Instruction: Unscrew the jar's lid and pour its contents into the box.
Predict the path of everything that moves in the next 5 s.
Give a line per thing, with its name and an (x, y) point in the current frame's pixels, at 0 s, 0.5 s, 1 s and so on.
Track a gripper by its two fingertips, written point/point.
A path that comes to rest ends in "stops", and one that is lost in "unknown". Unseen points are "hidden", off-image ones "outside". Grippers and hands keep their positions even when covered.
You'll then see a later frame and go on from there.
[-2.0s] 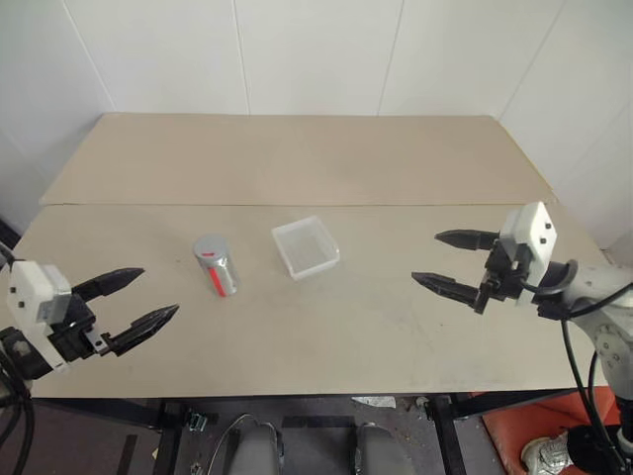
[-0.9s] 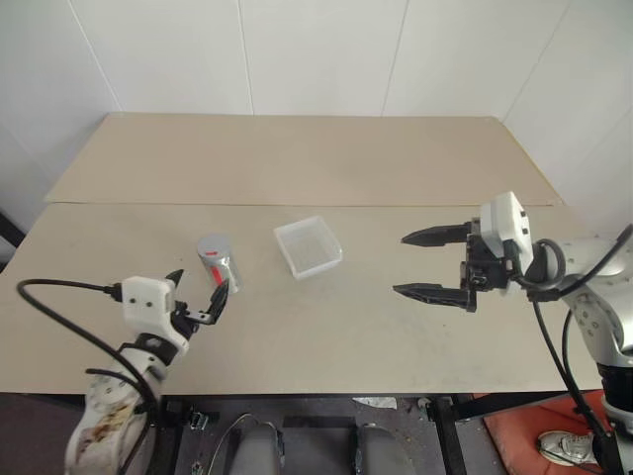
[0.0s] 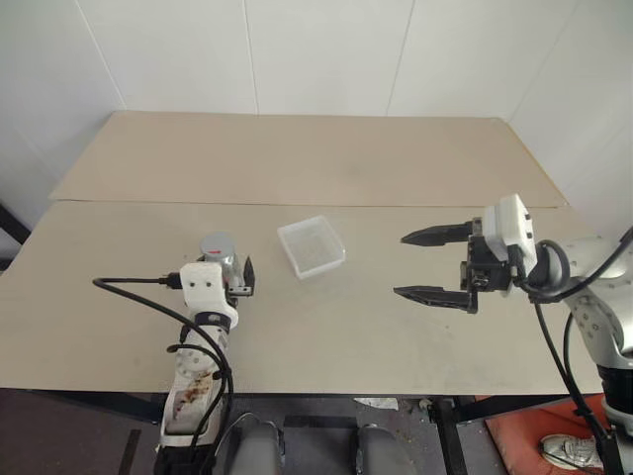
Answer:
silver jar with red stripe: (223, 266) (232, 266) (232, 246) (264, 245) (278, 242) (275, 240) (276, 270) (267, 257) (261, 246) (255, 245) (247, 248)
grey lid with red mark: (218, 246) (229, 246) (226, 219) (262, 216) (274, 213) (270, 210) (272, 237) (260, 226) (255, 216) (250, 215) (240, 218)
left gripper: (204, 256)/(248, 255) (218, 246)/(247, 244) (228, 220)/(258, 232) (281, 222)/(292, 247) (295, 220)/(305, 245) (292, 218)/(302, 242) (296, 252)/(301, 282) (288, 236)/(293, 265) (280, 224)/(287, 251) (275, 223)/(281, 250) (269, 226)/(274, 253)
right gripper: (400, 240)/(393, 290) (408, 239)/(401, 290) (359, 204)/(346, 256) (282, 170)/(261, 214) (268, 185)/(245, 225) (259, 190)/(244, 221) (251, 218)/(271, 261) (263, 193)/(273, 244) (248, 188)/(235, 234) (264, 182)/(247, 224) (302, 171)/(287, 209)

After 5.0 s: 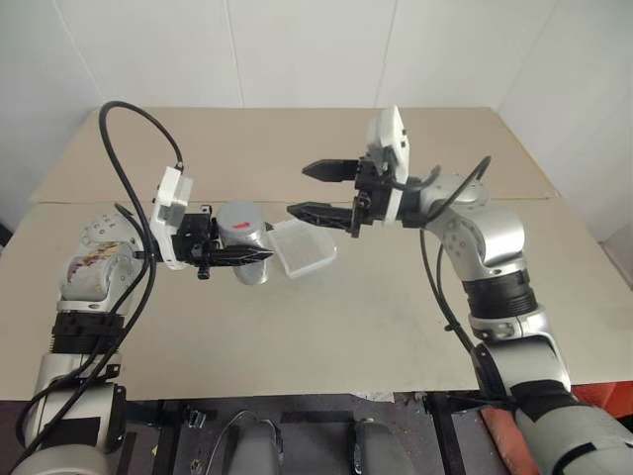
right gripper: (302, 171)/(287, 209) (276, 173)/(261, 217) (244, 177)/(227, 220) (285, 165)/(266, 204) (285, 152)/(267, 198) (240, 165)/(222, 215) (242, 173)/(225, 221) (267, 175)/(250, 221) (291, 177)/(274, 223) (244, 178)/(225, 231) (237, 187)/(217, 234)

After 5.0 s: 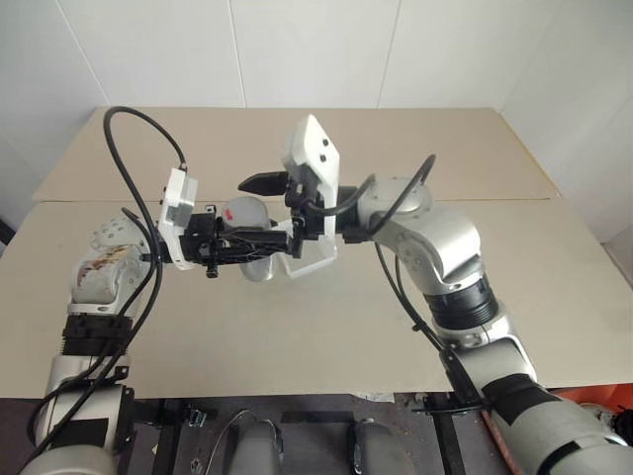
silver jar with red stripe: (251, 244) (251, 244) (250, 252) (228, 215) (237, 190) (291, 177) (277, 188) (247, 192) (236, 227) (233, 241) (233, 241)
grey lid with red mark: (244, 214) (244, 214) (319, 143) (386, 265) (386, 276) stops
left gripper: (275, 223)/(277, 249) (275, 223)/(278, 249) (273, 234)/(278, 259) (247, 194)/(257, 217) (242, 176)/(265, 196) (305, 176)/(316, 180) (283, 191)/(301, 190) (242, 186)/(269, 191) (230, 209)/(258, 219) (228, 228)/(259, 237) (192, 253)/(226, 278)
right gripper: (237, 187)/(217, 234) (233, 194)/(221, 230) (316, 121)/(295, 149) (387, 251)/(366, 266) (392, 235)/(365, 262) (365, 238)/(347, 275) (365, 235)/(347, 271) (367, 230)/(349, 266) (368, 222)/(349, 260) (366, 221)/(349, 261) (372, 233)/(354, 271)

